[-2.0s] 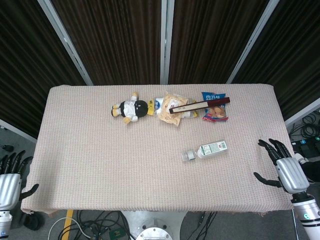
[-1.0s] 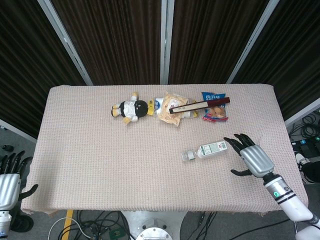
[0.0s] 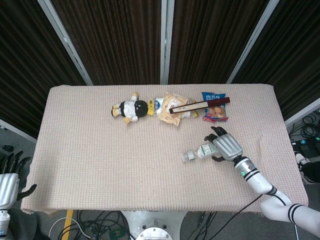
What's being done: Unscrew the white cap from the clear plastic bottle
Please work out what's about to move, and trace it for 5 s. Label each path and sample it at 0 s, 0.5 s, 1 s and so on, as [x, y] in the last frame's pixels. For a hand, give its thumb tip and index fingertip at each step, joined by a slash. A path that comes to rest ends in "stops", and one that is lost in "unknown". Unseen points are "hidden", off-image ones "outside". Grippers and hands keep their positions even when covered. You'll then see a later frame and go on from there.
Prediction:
clear plastic bottle: [207, 151] [203, 151] [179, 152] [157, 153] [152, 155] [150, 155] [149, 156] [148, 157] stops
white bottle cap: [185, 157] [181, 156] [157, 156] [134, 154] [129, 156] [127, 157] [126, 157] [125, 157] [124, 158] stops
left robot hand: [36, 185]/[30, 157] [38, 184]/[34, 155] [69, 166]/[70, 140] [102, 160]/[106, 129] [117, 161]/[121, 129] [122, 164]/[127, 132] [125, 164]/[129, 131] [126, 164]/[128, 130] [125, 165]/[127, 131] stops
right robot hand: [212, 157]/[205, 140] [207, 157]/[202, 143] [184, 160]/[181, 145] [161, 162]/[158, 146] [157, 163]/[154, 147] [155, 164]/[151, 148] [154, 165]/[150, 148] [153, 166]/[149, 149] [153, 166]/[148, 149] [151, 166]/[147, 149] [154, 169]/[149, 151]

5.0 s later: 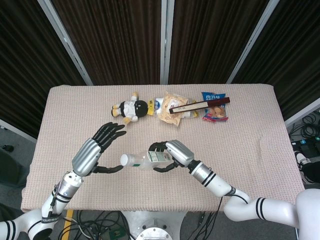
clear plastic bottle: [148, 159] [147, 159] [149, 160] [148, 158] [150, 158] [150, 158] [149, 158] [149, 158] [148, 159] [150, 158] [160, 155]
white bottle cap: [125, 160] [125, 160] [126, 160] [125, 159] [127, 160] [127, 159] [126, 159] [126, 160] [125, 160] [124, 160] [113, 157]
left robot hand: [122, 166]/[126, 132] [125, 167]/[129, 133] [123, 167]/[127, 133] [125, 169]/[129, 134] [118, 164]/[125, 143] [120, 167]/[129, 149] [122, 167]/[132, 151] [123, 167]/[131, 154] [123, 167]/[130, 155] [122, 166]/[129, 154] [111, 163]/[117, 150]
right robot hand: [154, 169]/[149, 151] [153, 168]/[147, 151] [154, 169]/[149, 151] [153, 168]/[148, 151] [155, 167]/[150, 151] [155, 167]/[150, 150] [154, 167]/[149, 150] [154, 168]/[149, 151] [154, 169]/[149, 151] [155, 168]/[150, 151] [166, 164]/[161, 147]

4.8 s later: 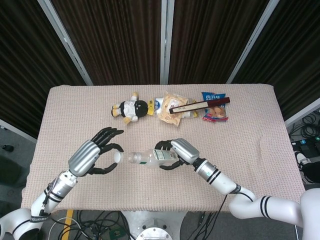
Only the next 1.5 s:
clear plastic bottle: [154, 157] [168, 152] [172, 149] [171, 150]
white bottle cap: [118, 157] [106, 156] [101, 155] [102, 155]
left robot hand: [117, 164]/[123, 151] [101, 162]/[108, 147] [89, 157]/[94, 136] [71, 156]/[70, 129]
right robot hand: [160, 166]/[155, 149] [175, 160]/[170, 144] [180, 156]/[175, 141] [184, 153]/[177, 132]

